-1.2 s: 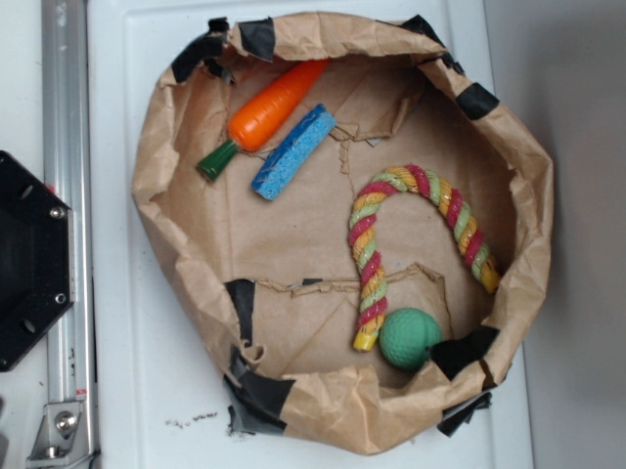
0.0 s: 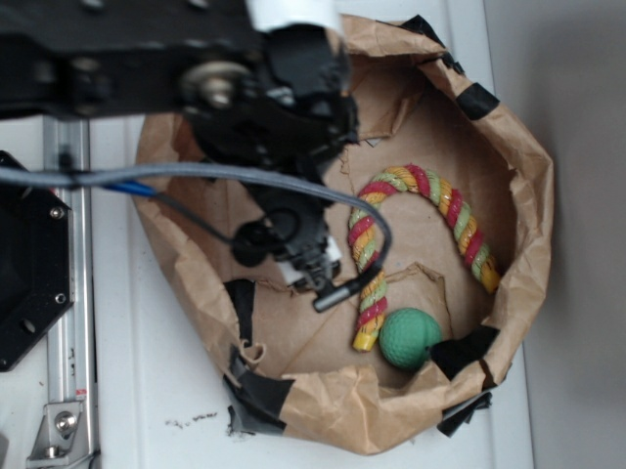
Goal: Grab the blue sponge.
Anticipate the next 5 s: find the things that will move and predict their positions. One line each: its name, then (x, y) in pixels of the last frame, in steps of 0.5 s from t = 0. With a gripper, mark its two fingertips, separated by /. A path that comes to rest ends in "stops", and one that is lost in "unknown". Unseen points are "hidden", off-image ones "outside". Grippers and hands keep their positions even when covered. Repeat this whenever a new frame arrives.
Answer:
blue sponge: hidden hidden hidden (317, 165) (316, 162) (316, 162) (325, 169) (338, 178) (354, 188) (359, 197) hidden
orange toy carrot: hidden hidden hidden (309, 98) (313, 100) (313, 101) (313, 105) (323, 108) (352, 107) stops
multicolored rope toy: (418, 246) (418, 246) (418, 246) (418, 246) (418, 246) (418, 246) (418, 246) (418, 248) (417, 259) (413, 271) (413, 271)
green ball: (410, 339) (410, 339) (410, 339) (410, 339) (410, 339) (410, 339) (410, 339) (409, 340) (400, 357) (384, 382) (384, 382)
black robot gripper: (274, 122)/(311, 244) (274, 122)/(309, 237) (283, 122)/(314, 225) (303, 127)/(327, 204) (306, 142)/(325, 186) (286, 138)/(309, 187) (290, 134)/(321, 207) (304, 133)/(338, 228) (324, 153)/(341, 232) (327, 188)/(330, 234) (310, 196)/(312, 252)

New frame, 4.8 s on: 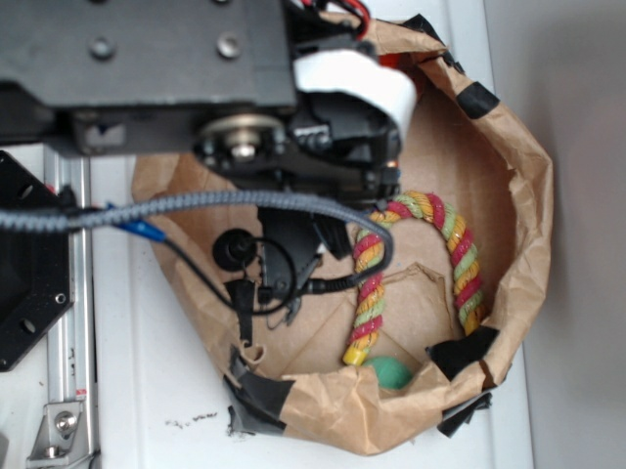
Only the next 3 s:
blue sponge: hidden (360, 197) (372, 201) (384, 204) (396, 208) (383, 206) (339, 205)
orange toy carrot: (351, 110) (352, 111) (357, 112) (361, 114) stops
green ball: (384, 382) (385, 381) (388, 375) (390, 369) (393, 363) stops
black robot gripper: (318, 195)/(318, 249) (305, 198)/(309, 253) (324, 198)/(329, 250) (343, 199)/(350, 247) (362, 200)/(370, 244) (341, 201)/(350, 244) (284, 203)/(292, 249)

